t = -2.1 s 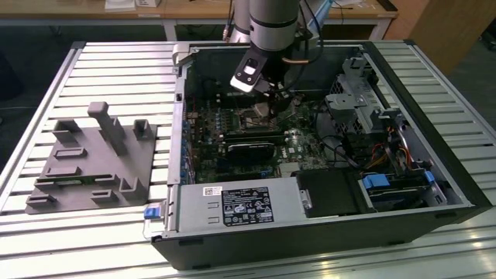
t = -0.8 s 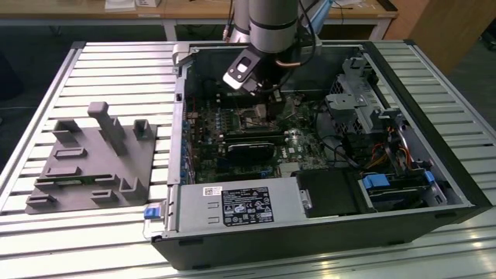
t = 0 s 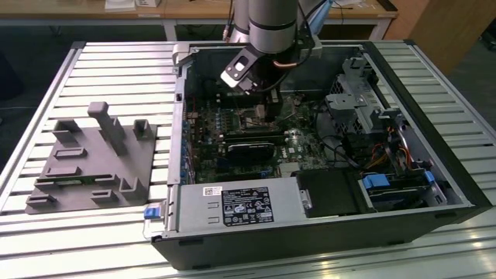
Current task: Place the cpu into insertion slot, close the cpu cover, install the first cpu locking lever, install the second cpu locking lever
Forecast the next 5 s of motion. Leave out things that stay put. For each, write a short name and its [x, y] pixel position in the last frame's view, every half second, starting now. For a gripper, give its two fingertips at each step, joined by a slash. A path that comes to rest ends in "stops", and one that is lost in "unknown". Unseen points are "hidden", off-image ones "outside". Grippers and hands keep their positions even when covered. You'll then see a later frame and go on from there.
silver CPU chip: [265, 112] [263, 112] [261, 113] [260, 114] [259, 114] [258, 115] [257, 115] stops
gripper: [270, 125]/[267, 111] [269, 126]/[266, 111] [267, 127]/[264, 113] [266, 127]/[263, 113] [264, 127]/[261, 113] [263, 128]/[260, 114] [262, 128]/[259, 114] [259, 131]/[257, 117] stops

